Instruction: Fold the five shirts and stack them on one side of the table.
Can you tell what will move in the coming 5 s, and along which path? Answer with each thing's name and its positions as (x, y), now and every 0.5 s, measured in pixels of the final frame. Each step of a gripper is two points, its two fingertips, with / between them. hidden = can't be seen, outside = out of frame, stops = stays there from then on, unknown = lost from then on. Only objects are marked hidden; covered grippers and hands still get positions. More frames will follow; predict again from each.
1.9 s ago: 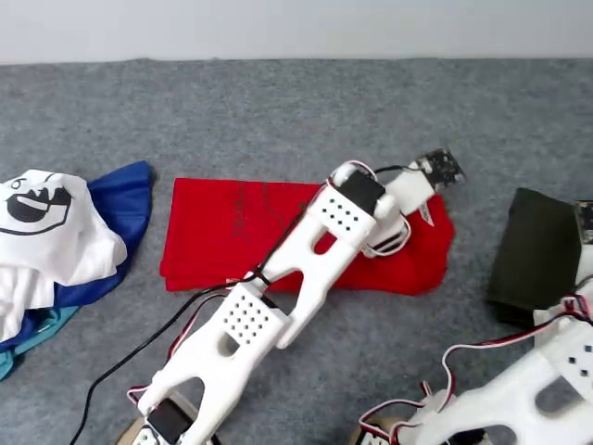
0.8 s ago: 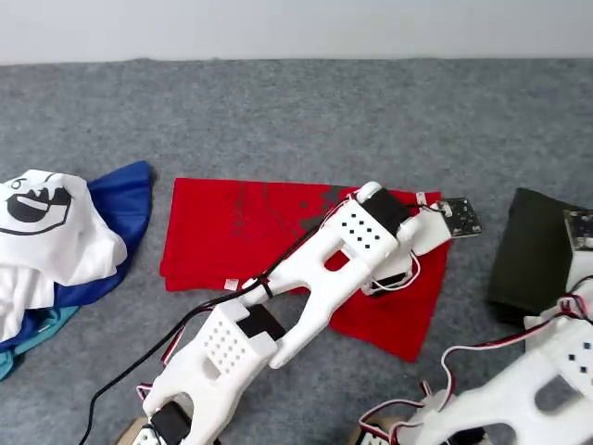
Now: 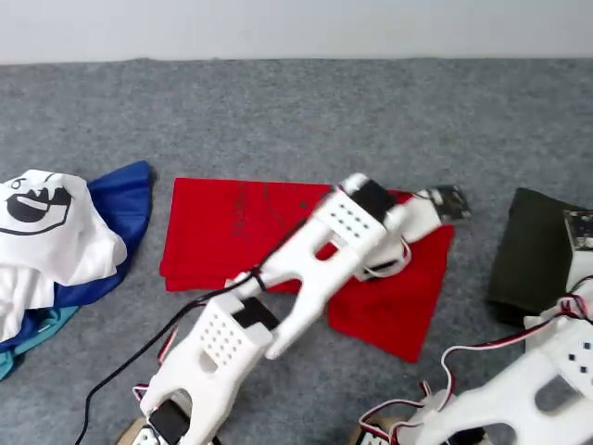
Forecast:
left gripper: (364, 254)/(375, 269) (366, 245)/(377, 260) (363, 249)/(374, 263) (361, 253)/(372, 267) (345, 242)/(357, 253) (338, 228)/(351, 238) (343, 234)/(354, 245) (334, 240)/(344, 248) (349, 235)/(359, 242) (335, 231)/(345, 238) (316, 228)/(325, 234)
right gripper: (536, 321)/(549, 324) (536, 321)/(549, 324) (536, 321)/(549, 324) (536, 321)/(549, 324) (536, 321)/(549, 324) (536, 321)/(549, 324) (536, 321)/(549, 324) (536, 321)/(549, 324) (536, 321)/(549, 324) (515, 309)/(528, 312) (468, 284)/(481, 285)

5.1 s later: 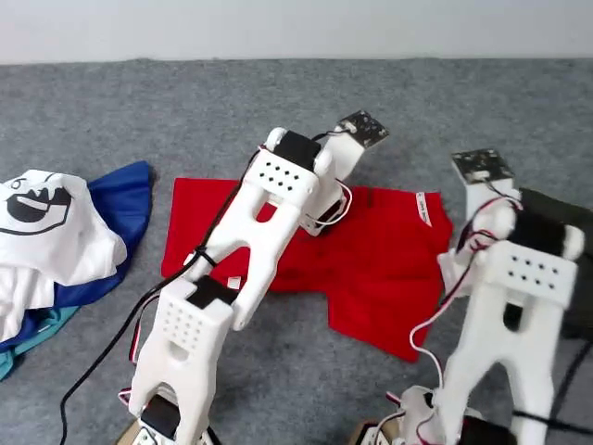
left gripper: (315, 228)/(323, 234) (263, 230)/(271, 235) (231, 236)/(239, 240) (229, 243)/(238, 247) (230, 242)/(238, 247) (242, 245)/(250, 250) (265, 253)/(272, 259) (293, 265)/(300, 270) (335, 262)/(342, 269) (356, 252)/(364, 258) (366, 265)/(374, 275)
right gripper: (457, 278)/(470, 278) (432, 264)/(444, 263) (413, 255)/(423, 253) (407, 254)/(417, 252) (415, 263)/(425, 261) (431, 276)/(439, 273) (443, 266)/(452, 264) (464, 239)/(475, 237) (501, 248)/(512, 248) (517, 254)/(529, 255) (521, 257)/(532, 258)

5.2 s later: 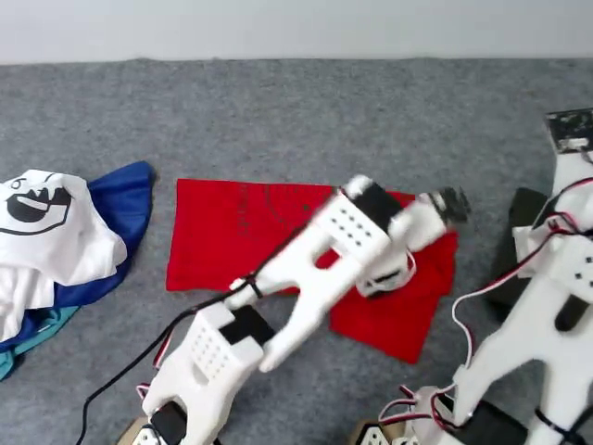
red shirt: (321, 250) (321, 250) (321, 250) (320, 250) (320, 249) (317, 246) (313, 242) (310, 239) (311, 240) (314, 243) (318, 247)
left gripper: (371, 278)/(379, 290) (382, 301)/(390, 316) (394, 324)/(401, 342) (399, 330)/(404, 344) (402, 332)/(406, 339) (397, 310)/(401, 316) (390, 282)/(394, 288) (384, 258)/(389, 263) (390, 257)/(397, 268) (396, 261)/(406, 281) (380, 242)/(393, 262)
right gripper: (523, 258)/(534, 259) (544, 269)/(555, 271) (565, 280)/(576, 283) (569, 283)/(580, 286) stops

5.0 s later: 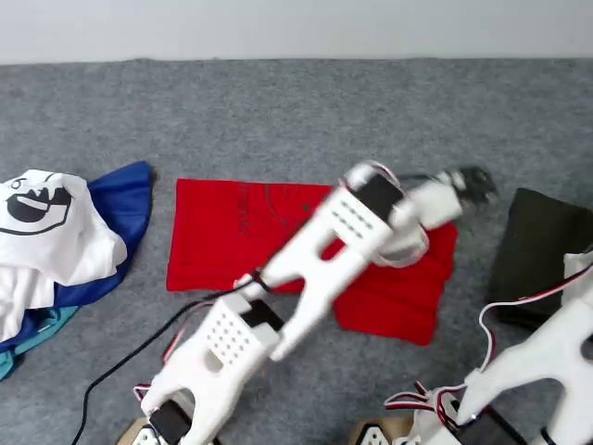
left gripper: (379, 241)/(392, 261) (369, 243)/(382, 261) (367, 257)/(378, 275) (371, 255)/(383, 273) (373, 235)/(386, 252) (370, 235)/(383, 252) (359, 232)/(372, 248) (365, 238)/(376, 254) (382, 245)/(392, 263) (387, 233)/(399, 252) (405, 258)/(414, 277)

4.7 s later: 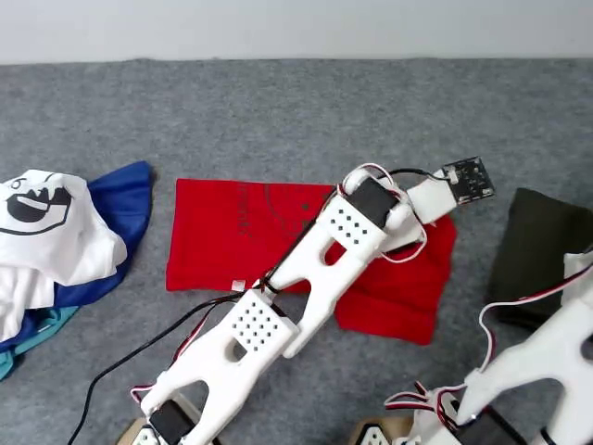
red shirt: (319, 248) (319, 248) (319, 247) (317, 246) (314, 242) (311, 238) stops
left gripper: (389, 229)/(401, 248) (403, 274)/(411, 294) (378, 316)/(385, 336) (371, 316)/(375, 323) (363, 294)/(368, 300) (356, 271)/(361, 277) (348, 251)/(354, 257) (344, 241)/(351, 248) (343, 229)/(356, 239) (310, 223)/(326, 233) (285, 255)/(300, 263)
right gripper: (569, 283)/(580, 286) (567, 284)/(579, 287) (562, 288)/(573, 291) (562, 288)/(573, 291) (562, 288)/(573, 291) (562, 288)/(573, 291) (562, 288)/(573, 291) (562, 288)/(573, 291) (562, 288)/(573, 291) (493, 263)/(503, 264) (418, 250)/(428, 249)

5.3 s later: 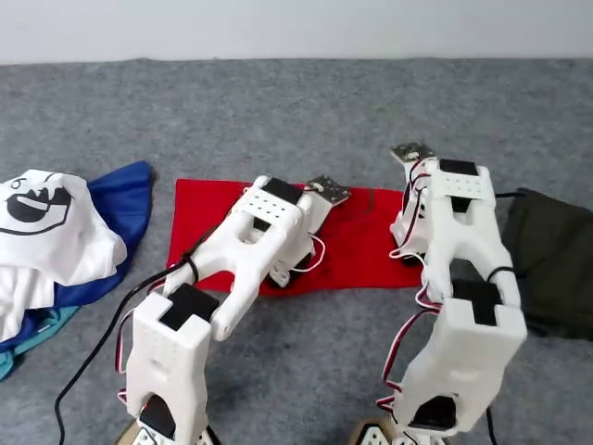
red shirt: (309, 237) (309, 237) (309, 237) (309, 237) (309, 237) (304, 237) (283, 235) (289, 233) (313, 231) (338, 228) (354, 227)
left gripper: (274, 278)/(287, 285) (263, 253)/(276, 259) (218, 238)/(234, 242) (173, 231)/(196, 235) (170, 233)/(201, 238) (169, 230)/(198, 235) (161, 223)/(174, 226) (197, 219)/(204, 222) (264, 217)/(270, 222) (330, 216)/(337, 221) (377, 219)/(384, 224)
right gripper: (408, 260)/(416, 259) (413, 263)/(421, 262) (423, 244)/(432, 243) (442, 213)/(451, 213) (471, 214)/(481, 214) (500, 228)/(511, 229) (515, 231)/(526, 232) (530, 238)/(541, 240) (545, 249)/(556, 251) (559, 260)/(571, 262) (569, 262)/(580, 265)

